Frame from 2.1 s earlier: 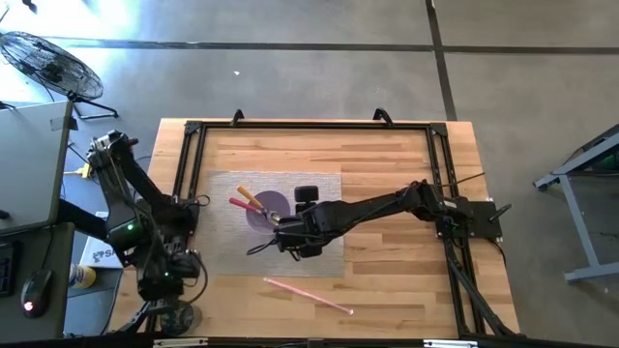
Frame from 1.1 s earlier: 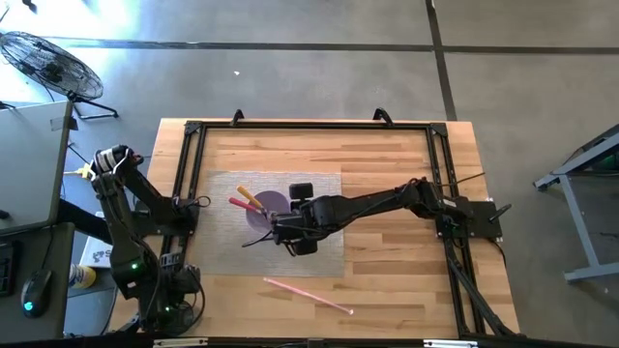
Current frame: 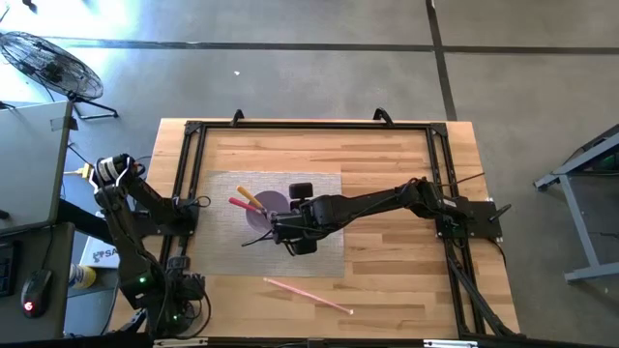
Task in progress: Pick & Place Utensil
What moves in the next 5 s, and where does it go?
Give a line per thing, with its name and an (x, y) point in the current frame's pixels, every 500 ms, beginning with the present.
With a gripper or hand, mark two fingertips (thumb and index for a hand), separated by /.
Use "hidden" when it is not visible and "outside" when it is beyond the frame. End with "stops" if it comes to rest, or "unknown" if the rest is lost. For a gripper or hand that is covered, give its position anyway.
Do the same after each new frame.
gray translucent cup: (180, 318) (186, 310) (200, 285) (220, 261) (223, 257) (224, 254) stops
robot's left gripper: (189, 294)/(187, 303) (189, 298)/(189, 299) (204, 271)/(204, 271) (221, 245)/(221, 246) (229, 241)/(229, 241) (231, 237)/(229, 243) (214, 228)/(212, 237) (188, 233)/(188, 242) (189, 244)/(188, 253) (199, 244)/(198, 253) (213, 251)/(211, 260)
robot's right gripper: (294, 219)/(294, 211) (294, 219)/(293, 211) (291, 225)/(291, 217) (287, 237)/(286, 229) (289, 237)/(288, 229) (289, 237)/(289, 230) (277, 235)/(277, 227) (262, 250)/(259, 241) (249, 263)/(247, 240) (238, 271)/(238, 243) (233, 268)/(234, 240)

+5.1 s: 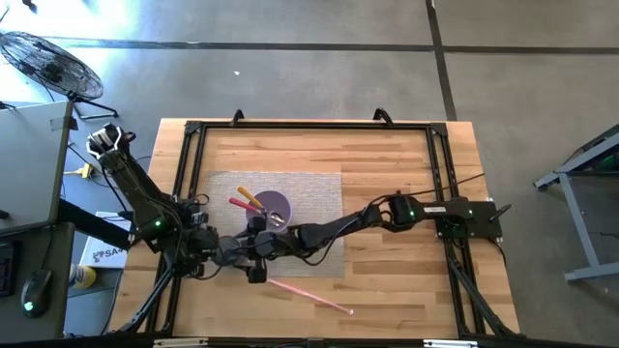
gray translucent cup: (227, 251) (230, 252) (232, 252) (234, 252) (235, 253) (235, 254) (233, 250) (249, 233) (278, 208) (307, 183) (324, 171)
robot's right gripper: (233, 267)/(234, 239) (233, 267)/(235, 240) (233, 264)/(236, 240) (237, 265)/(240, 240) (240, 266)/(243, 241) (236, 267)/(239, 240) (234, 264)/(237, 239) (243, 242)/(251, 217) (260, 218)/(274, 196) (302, 189)/(321, 174) (318, 181)/(338, 171)

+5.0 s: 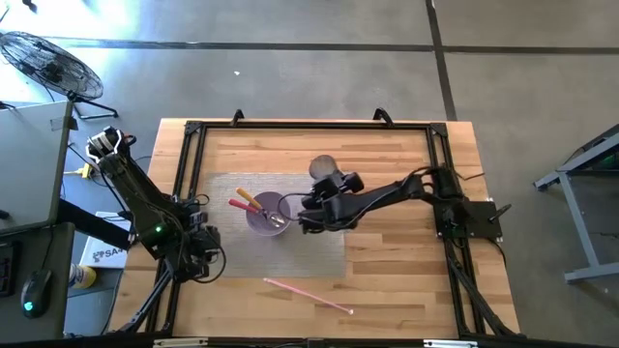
pink straw: (309, 296) (309, 296) (309, 296) (309, 296) (309, 296) (309, 296) (309, 291) hidden hidden hidden (310, 163)
robot's right gripper: (318, 181)/(338, 171) (311, 184)/(329, 174) (309, 188)/(329, 175) (323, 203)/(340, 188) (303, 268)/(310, 248) (287, 295)/(290, 278) (292, 289)/(292, 284) (292, 287)/(292, 285) (275, 253)/(275, 253) (252, 199)/(252, 199) (302, 146)/(302, 146)

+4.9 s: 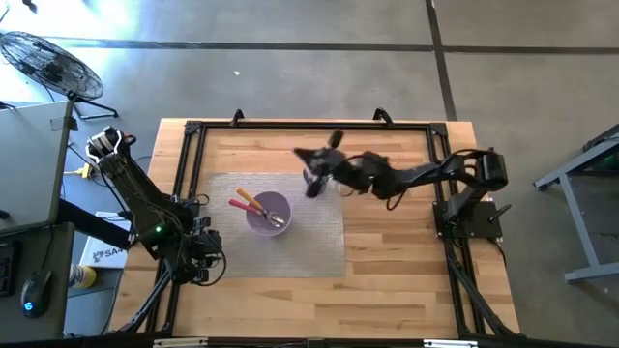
pink straw: (309, 164) (314, 157) (323, 169) (333, 177) stops
robot's left gripper: (223, 249)/(222, 259) (222, 249)/(222, 259) (222, 249)/(222, 259) (222, 249)/(222, 259) (221, 250)/(221, 260) (219, 254)/(219, 263) (220, 256)/(221, 265) (232, 245)/(232, 254) (248, 242)/(246, 252) (236, 214)/(232, 225) (231, 203)/(227, 213)
robot's right gripper: (291, 151)/(291, 151) (312, 151)/(312, 149) (331, 163)/(337, 153) (350, 212)/(352, 200) (352, 230)/(352, 219) (371, 212)/(368, 201) (396, 211)/(392, 200) (386, 212)/(385, 202) stops

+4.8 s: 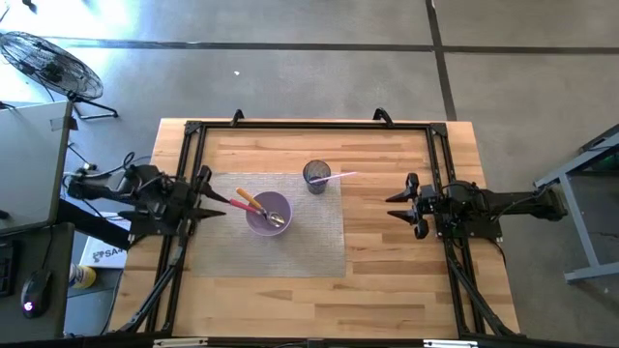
human hand: outside outside outside outside outside outside (51, 310)/(11, 304) (53, 305)/(18, 297) (55, 301)/(25, 289) stops
robot's left gripper: (231, 202)/(228, 213) (235, 201)/(232, 211) (241, 204)/(238, 213) (244, 206)/(241, 215) stops

